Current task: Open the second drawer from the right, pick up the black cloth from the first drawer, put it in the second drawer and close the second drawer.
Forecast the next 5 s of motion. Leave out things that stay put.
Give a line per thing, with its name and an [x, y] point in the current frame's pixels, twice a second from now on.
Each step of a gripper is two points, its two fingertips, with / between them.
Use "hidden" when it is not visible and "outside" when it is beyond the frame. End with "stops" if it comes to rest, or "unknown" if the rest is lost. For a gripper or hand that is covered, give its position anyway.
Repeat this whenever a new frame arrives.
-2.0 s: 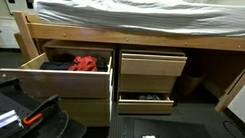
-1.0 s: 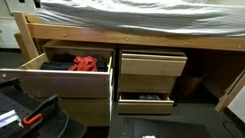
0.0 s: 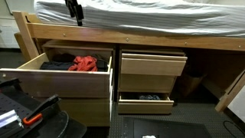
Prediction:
gripper: [81, 25]/[74, 17] [107, 33]/[104, 22] [110, 35]/[107, 24] [126, 53]/[127, 43] [133, 61]/[134, 52] [131, 71]/[132, 62] [138, 65]/[137, 56] [137, 59]/[135, 50] [136, 62]/[135, 53] [135, 61]/[134, 52] [134, 55]/[133, 47]

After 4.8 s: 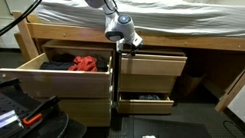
wooden drawer: [153, 64] [153, 64] [153, 64] [153, 64] [153, 64] [153, 64] [153, 64] [153, 65] [154, 66] [157, 70] [161, 74]
gripper: [135, 56]/[133, 47] [134, 56]/[133, 47] [134, 65]/[133, 56] [135, 59]/[134, 51] [134, 59]/[132, 50] [136, 57]/[134, 49] [134, 59]/[132, 50] [132, 63]/[131, 55] [133, 65]/[133, 57] [141, 70]/[140, 62] [138, 78]/[140, 71]

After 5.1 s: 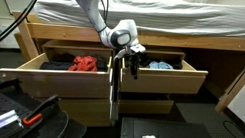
gripper: [137, 78]/[138, 72] [128, 78]/[130, 74] [122, 77]/[124, 74] [120, 74]/[123, 72] [113, 50]/[116, 50] [110, 48]/[113, 48] [104, 55]/[104, 55] [99, 64]/[98, 63] [93, 66]/[90, 67] [82, 70]/[79, 72] [80, 67]/[74, 69]

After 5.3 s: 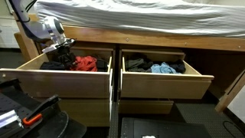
gripper: [75, 67]/[68, 69] [73, 70]/[63, 72] [71, 70]/[60, 72] [69, 70]/[58, 73] [68, 70]/[57, 74] [67, 69]/[55, 73] [63, 62]/[52, 66] [65, 67]/[54, 71] [64, 67]/[54, 71] [61, 70]/[57, 71] [60, 70]/[59, 70]

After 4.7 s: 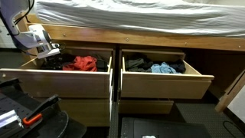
black cloth: [54, 67] [54, 66] [54, 63] [57, 57] [63, 50] [75, 40] [91, 33] [101, 31] [103, 32] [106, 32] [120, 27]
gripper: [60, 70]/[58, 71] [60, 67]/[58, 67] [51, 58]/[50, 59] [46, 50]/[46, 51] [50, 38]/[50, 39] [64, 27]/[64, 28] [80, 18]/[81, 19] [94, 16]/[95, 17] [96, 19]/[96, 20] [94, 20]/[94, 21] [112, 16]/[111, 16]

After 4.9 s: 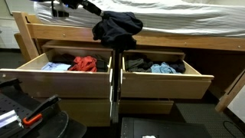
black cloth: [118, 30] [125, 21] [131, 42] [122, 26] [112, 16] [133, 45] [130, 48] [128, 50] [141, 46] [142, 40] [133, 59]
gripper: [107, 18]/[107, 18] [118, 5]/[117, 5] [123, 28]/[123, 27] [118, 15]/[117, 14] outside [127, 29]/[126, 28] [119, 38]/[120, 38] [125, 34]/[125, 33] [137, 31]/[137, 30] [135, 26]/[135, 26] [129, 36]/[129, 36]

